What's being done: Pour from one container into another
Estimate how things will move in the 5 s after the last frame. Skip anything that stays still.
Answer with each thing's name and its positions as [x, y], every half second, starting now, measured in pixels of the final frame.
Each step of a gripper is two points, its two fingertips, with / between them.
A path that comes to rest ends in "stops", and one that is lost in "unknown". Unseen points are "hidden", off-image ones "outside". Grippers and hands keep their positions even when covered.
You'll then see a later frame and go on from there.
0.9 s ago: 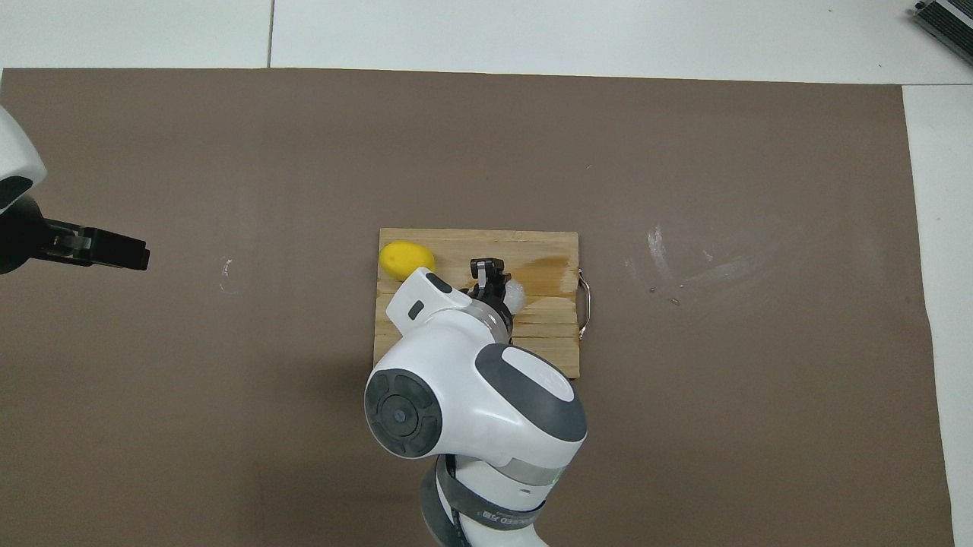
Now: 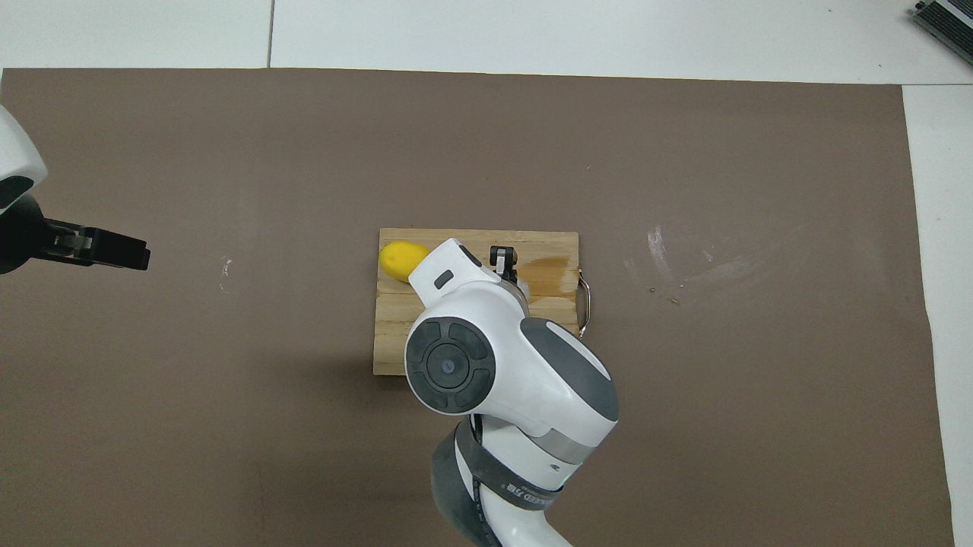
small clear plastic cup: [514, 292] hidden hidden [547, 278] [577, 276] [621, 280] [669, 285] [676, 289] [681, 292] stops
robot's right gripper: [511, 274]/[509, 309] [511, 276]/[507, 312] [531, 274]/[524, 310] [555, 267]/[549, 302] [587, 262]/[585, 296] [625, 267]/[625, 300] [669, 272]/[671, 304] [674, 275]/[674, 306] [679, 276]/[680, 307] [677, 279]/[678, 309] [677, 284]/[678, 313]

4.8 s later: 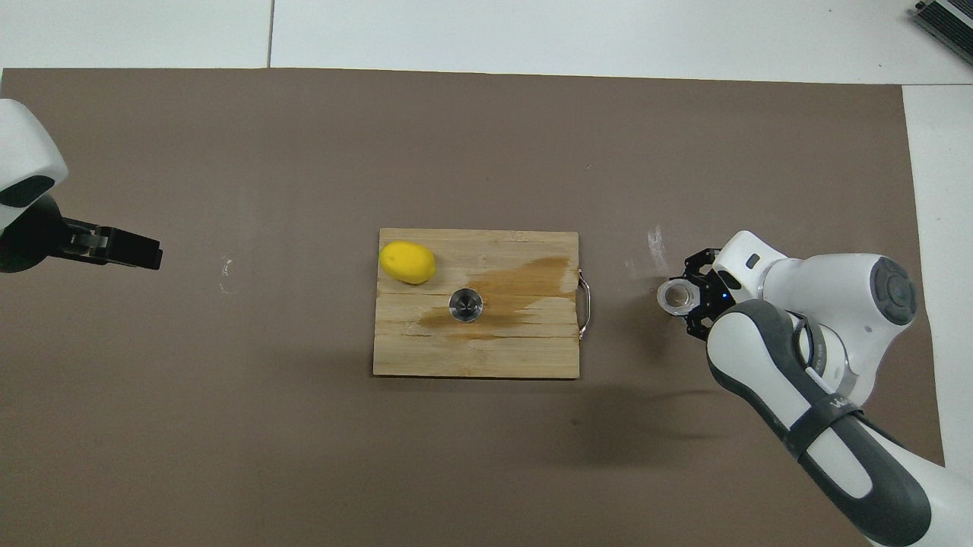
robot's right gripper: [676, 281]/[677, 311] [677, 284]/[678, 314] [680, 273]/[682, 325] [686, 265]/[689, 319] [700, 258]/[698, 316] [766, 224]/[751, 288] [811, 214]/[768, 271] [820, 201]/[755, 234] [845, 216]/[765, 229] [876, 253]/[792, 253] [878, 268]/[792, 261]

